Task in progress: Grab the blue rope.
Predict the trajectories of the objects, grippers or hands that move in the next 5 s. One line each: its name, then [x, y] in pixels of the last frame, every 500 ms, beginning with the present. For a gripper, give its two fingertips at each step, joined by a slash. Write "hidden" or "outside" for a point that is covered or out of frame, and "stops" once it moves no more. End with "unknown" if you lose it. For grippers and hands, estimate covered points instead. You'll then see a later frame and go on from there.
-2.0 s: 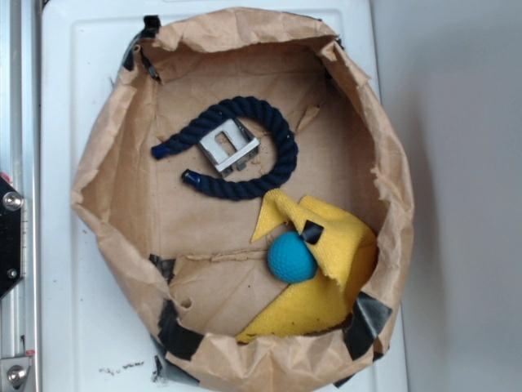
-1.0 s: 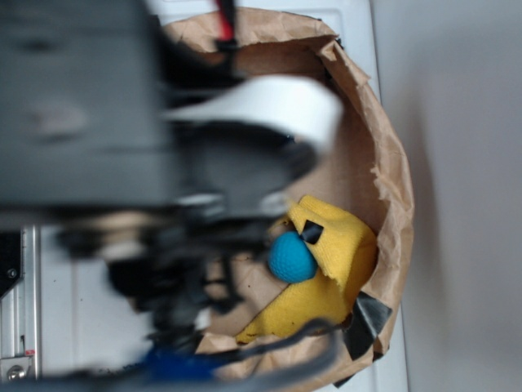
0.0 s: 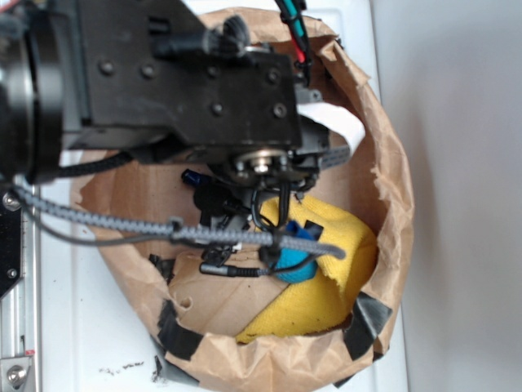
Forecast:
dark blue rope: [235, 148] [235, 148] [235, 148] [280, 147] [300, 139] [273, 137] [258, 133] stops
teal dimpled ball: [293, 257] [293, 257] [293, 257] [306, 252] [325, 246] [309, 252] stops
black robot gripper: [248, 131]/[231, 238] [224, 134]/[205, 244] [226, 129]/[212, 231] [278, 116]/[262, 215] [302, 106]/[289, 206] [275, 109]/[257, 209] [241, 90]/[223, 194] [214, 77]/[201, 183] [215, 76]/[205, 179] [227, 72]/[217, 174] [235, 71]/[223, 171]

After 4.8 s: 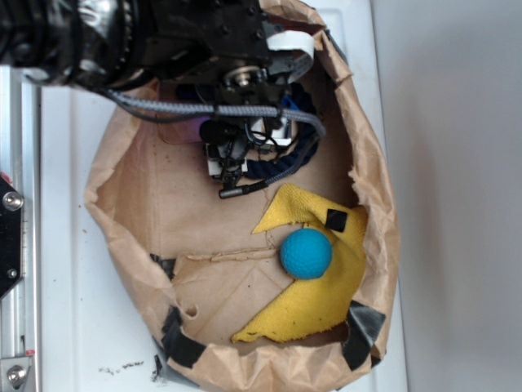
dark blue rope: [258, 131] [258, 131] [259, 131] [262, 131] [266, 131] [269, 132] [272, 133] [272, 133] [268, 136] stops
silver metal bracket: [268, 128] [268, 128] [269, 128] [277, 127] [280, 128] [286, 129] [290, 130] [290, 130] [282, 134] stops
black robot gripper: [238, 69]/[227, 169] [232, 68]/[220, 169] [234, 52]/[225, 145] [242, 52]/[239, 138] [245, 64]/[243, 144] [246, 82]/[244, 148] [247, 99]/[245, 148] [247, 110]/[245, 146] [238, 122]/[236, 150] [235, 110]/[232, 141] [228, 95]/[225, 142]

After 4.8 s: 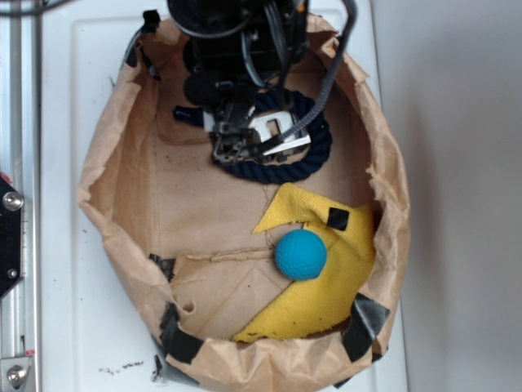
dark blue rope: [268, 136] [268, 136] [268, 136] [268, 136] [268, 136] [268, 136] [268, 136] [268, 136] [268, 136] [269, 135] [281, 131]
silver metal bracket: [280, 136] [280, 136] [280, 136] [280, 136] [280, 136] [280, 136] [280, 136] [280, 135] [283, 135] [289, 134] [308, 129]
black robot gripper: [232, 102]/[230, 135] [222, 84]/[217, 153] [208, 80]/[198, 179] [197, 97]/[182, 214] [220, 114]/[204, 229] [222, 117]/[205, 230] [233, 132]/[211, 238] [238, 149]/[211, 246] [244, 146]/[206, 242] [256, 141]/[205, 239] [276, 141]/[228, 244]

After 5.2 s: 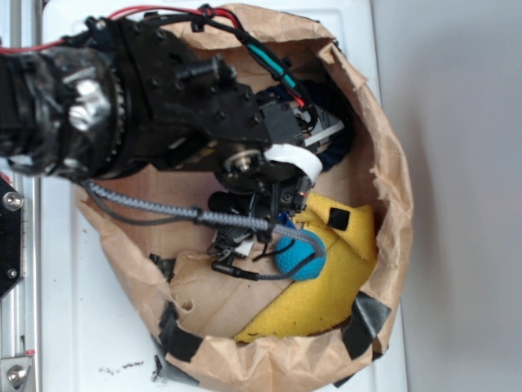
dark blue rope: [290, 127] [290, 127] [290, 127] [290, 127] [290, 127] [290, 127] [290, 127] [291, 127] [292, 126] [302, 145] [313, 167]
silver metal bracket: [314, 128] [310, 129] [309, 129] [309, 129] [308, 129] [308, 129] [308, 129] [308, 129] [308, 129] [302, 131] [298, 133]
black robot gripper: [284, 139]/[238, 243] [266, 122]/[223, 226] [256, 108]/[220, 212] [262, 99]/[233, 200] [263, 103]/[233, 202] [263, 106]/[230, 204] [263, 113]/[234, 197] [262, 123]/[239, 187] [261, 131]/[242, 181] [250, 174]/[233, 227] [252, 204]/[241, 300]

